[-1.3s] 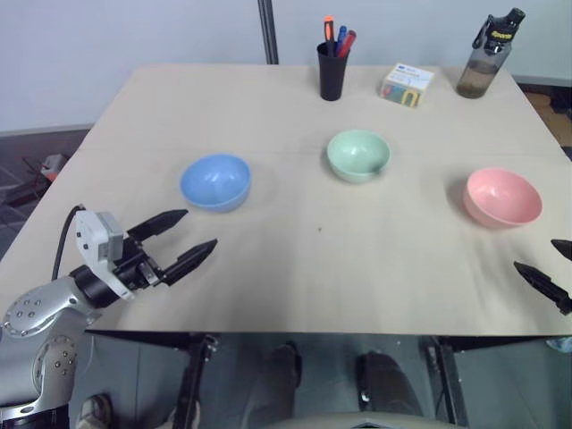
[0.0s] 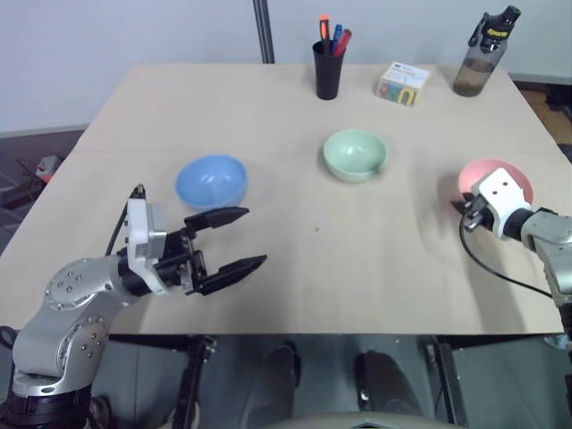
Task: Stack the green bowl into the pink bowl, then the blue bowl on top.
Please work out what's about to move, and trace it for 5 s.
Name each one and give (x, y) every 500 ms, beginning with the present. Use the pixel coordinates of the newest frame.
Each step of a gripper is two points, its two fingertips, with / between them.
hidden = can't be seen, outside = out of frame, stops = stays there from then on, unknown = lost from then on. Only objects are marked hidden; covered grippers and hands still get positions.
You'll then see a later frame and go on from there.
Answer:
pink bowl: (495, 188) (406, 205) (359, 211) (351, 211) (346, 212) (339, 211) (341, 210) (342, 210) (347, 213) (342, 215) (340, 213)
green bowl: (355, 156) (355, 156) (355, 156) (349, 155) (341, 154) (353, 144) (350, 175) (344, 198) (350, 206) (344, 208) (342, 207)
blue bowl: (212, 182) (212, 182) (212, 182) (205, 184) (197, 187) stops
left gripper: (249, 210)/(267, 256) (245, 216)/(264, 259) (239, 213)/(261, 253) (231, 213)/(257, 251) (222, 214)/(252, 250) (216, 215)/(248, 251) (219, 210)/(248, 248) (208, 211)/(238, 243) (161, 207)/(207, 228) (168, 198)/(212, 222) (194, 192)/(223, 216)
right gripper: (463, 194)/(450, 202) (392, 221)/(381, 230) (345, 223)/(332, 255) (347, 187)/(341, 225) (357, 143)/(359, 182) (358, 164)/(359, 176) (356, 187)/(358, 201) (353, 174)/(352, 211) (307, 146)/(299, 198) (345, 157)/(331, 207) (364, 161)/(345, 212)

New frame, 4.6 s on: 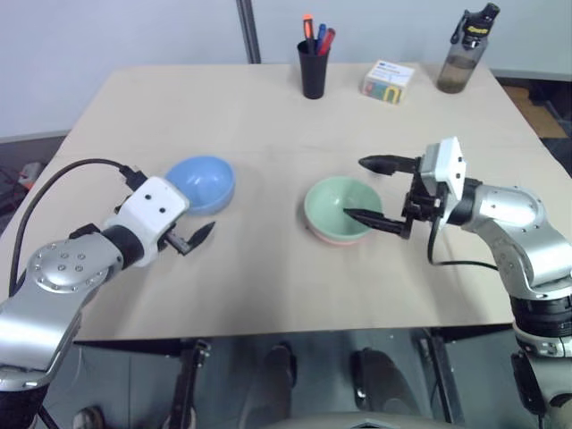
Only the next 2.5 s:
blue bowl: (198, 185) (195, 184) (205, 178) (302, 148) (336, 174) (345, 198)
left gripper: (173, 196)/(215, 222) (199, 191)/(225, 214) (219, 192)/(233, 208) (303, 177)/(312, 189) (316, 161)/(327, 189) (293, 154)/(313, 191)
right gripper: (358, 161)/(343, 210) (366, 161)/(345, 212) (367, 164)/(346, 216) (399, 181)/(373, 228) (409, 187)/(383, 232) (409, 190)/(386, 235)

